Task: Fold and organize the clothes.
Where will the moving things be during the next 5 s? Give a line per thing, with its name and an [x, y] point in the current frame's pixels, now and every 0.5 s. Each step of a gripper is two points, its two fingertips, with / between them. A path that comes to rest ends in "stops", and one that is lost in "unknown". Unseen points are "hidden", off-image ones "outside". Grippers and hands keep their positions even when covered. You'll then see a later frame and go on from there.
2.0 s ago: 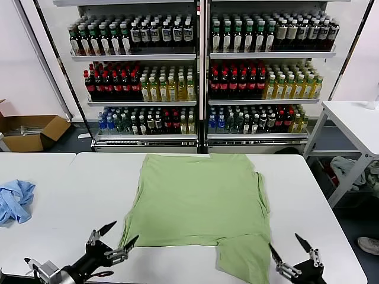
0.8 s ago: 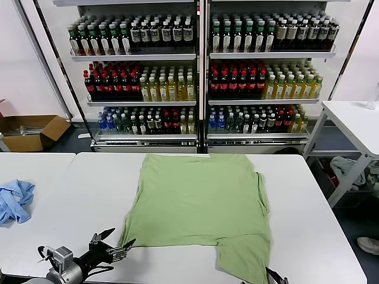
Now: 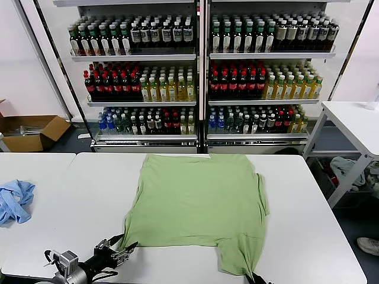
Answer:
green shirt: [200, 206] [200, 207] [200, 207] [200, 207] [200, 208] [201, 210] [199, 211] [200, 202] [201, 196] stops
robot's left gripper: [124, 234]/[139, 242] [132, 237]/[135, 239] [124, 234]/[129, 237] [116, 237]/[134, 247] [126, 245]/[135, 250] [130, 250]/[131, 251] [127, 246]/[128, 247] [129, 218]/[131, 219] [134, 198]/[135, 199] [132, 192]/[138, 194] [122, 192]/[139, 198]
robot's right gripper: [250, 283]/outside [251, 283]/[250, 283] [252, 281]/[250, 282] [254, 280]/[252, 280] [256, 278]/[254, 279] [258, 280]/[256, 281] [253, 266]/[251, 267] [255, 224]/[254, 224] [256, 199]/[255, 199] [255, 187]/[246, 190] [271, 191]/[251, 196]

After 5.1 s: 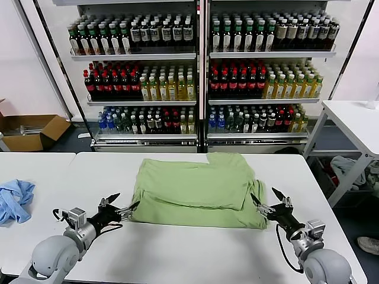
green shirt: [200, 194] [200, 194] [200, 194] [200, 194] [199, 197] [196, 209] [192, 227] [191, 230] stops
robot's left gripper: [121, 193]/[140, 200] [123, 200]/[142, 207] [124, 205]/[144, 211] [129, 207]/[141, 211] [132, 212]/[134, 213] [128, 226]/[129, 227] [116, 252]/[117, 253] [105, 242]/[116, 247] [99, 211]/[119, 220] [111, 190]/[128, 196] [119, 182]/[136, 188]
robot's right gripper: [273, 193]/[252, 197] [278, 205]/[256, 210] [271, 220]/[253, 224] [259, 224]/[254, 225] [257, 225]/[256, 225] [260, 240]/[258, 241] [260, 266]/[258, 267] [270, 246]/[254, 253] [271, 201]/[251, 209] [253, 175]/[236, 182] [239, 169]/[223, 175]

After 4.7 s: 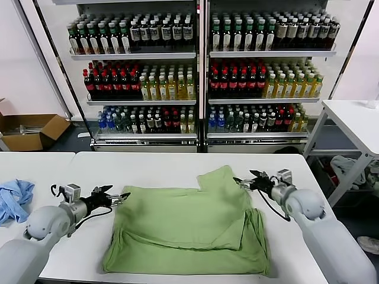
green shirt: [190, 230] [190, 230] [190, 229] [190, 229] [190, 229] [189, 231] [188, 238] [189, 243] stops
robot's left gripper: [114, 185]/[131, 191] [121, 183]/[138, 189] [128, 189]/[138, 193] [137, 191]/[138, 192] [135, 184]/[136, 184] [131, 187]/[132, 187] [130, 201]/[131, 201] [120, 223]/[121, 224] [105, 216]/[118, 221] [96, 228]/[121, 228] [103, 239]/[127, 238]
robot's right gripper: [247, 171]/[230, 177] [237, 169]/[221, 176] [232, 173]/[222, 178] [227, 171]/[225, 171] [228, 169]/[227, 169] [232, 183]/[231, 184] [240, 210]/[238, 210] [254, 233]/[252, 234] [296, 217]/[280, 220] [333, 217]/[306, 218] [340, 214]/[312, 215]

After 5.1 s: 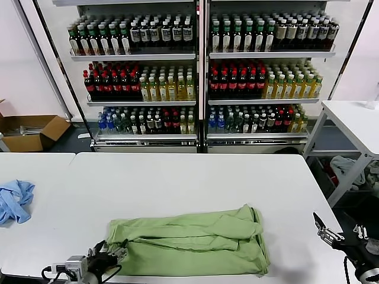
green shirt: [189, 245] [186, 245] [162, 238] [109, 221] [121, 224] [128, 228] [128, 228] [129, 228] [129, 228] [130, 228] [125, 227]
robot's left gripper: [106, 241]/[128, 240] [119, 245]/[126, 245] [100, 224]/[101, 224] [47, 183]/[49, 183] [102, 185]/[103, 185] [144, 212]/[150, 217] [132, 199]/[151, 214] [93, 199]/[114, 208] [92, 205]/[111, 210] [103, 211]/[119, 215] [107, 215]/[112, 216]
robot's right gripper: [340, 213]/[312, 213] [341, 211]/[314, 211] [341, 208]/[313, 209] [338, 208]/[310, 209] [339, 209]/[311, 209] [339, 207]/[311, 208] [336, 208]/[309, 209] [335, 210]/[307, 211] stops

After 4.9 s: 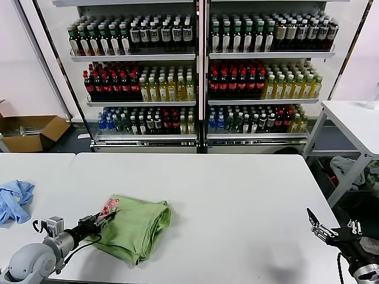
green shirt: [130, 228] [105, 221] [53, 204] [94, 206] [136, 208] [158, 215] [169, 220] [170, 220] [172, 219] [184, 219] [199, 219]
robot's left gripper: [108, 215]/[115, 216] [76, 207]/[78, 207] [31, 180]/[33, 180] [102, 180]/[104, 180] [159, 194]/[160, 194] [180, 190]/[187, 186] [150, 173]/[167, 166] [138, 170]/[157, 166] [133, 171]/[152, 167] [129, 172]/[148, 167] [129, 173]/[148, 168]
robot's right gripper: [333, 209]/[306, 210] [329, 208]/[302, 209] [327, 209]/[301, 210] [323, 210]/[297, 212] [320, 209]/[293, 212] [287, 206]/[263, 211] [237, 214]/[216, 221] [210, 226]/[191, 235] [200, 228]/[193, 233] [212, 222]/[211, 223] [237, 219]/[233, 221]

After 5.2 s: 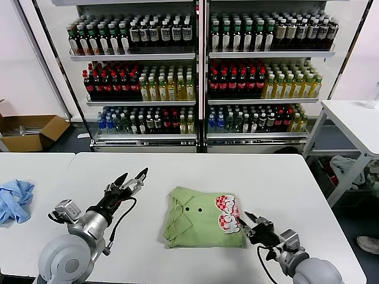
robot's left gripper: [129, 173]/[148, 168] [128, 175]/[148, 171] [125, 177]/[145, 173] [125, 177]/[145, 173] [125, 176]/[146, 172] [126, 176]/[146, 173] [126, 176]/[145, 172] [126, 175]/[145, 172] [127, 176]/[147, 173] [125, 180]/[146, 179] [113, 179]/[137, 181]
robot's right gripper: [246, 213]/[237, 218] [224, 196]/[204, 205] [210, 205]/[191, 216] [194, 197]/[174, 209] [195, 202]/[175, 214] [203, 192]/[182, 202] [206, 199]/[185, 208] [226, 197]/[204, 204] [233, 213]/[212, 219] [262, 201]/[239, 205] [313, 205]/[287, 206]

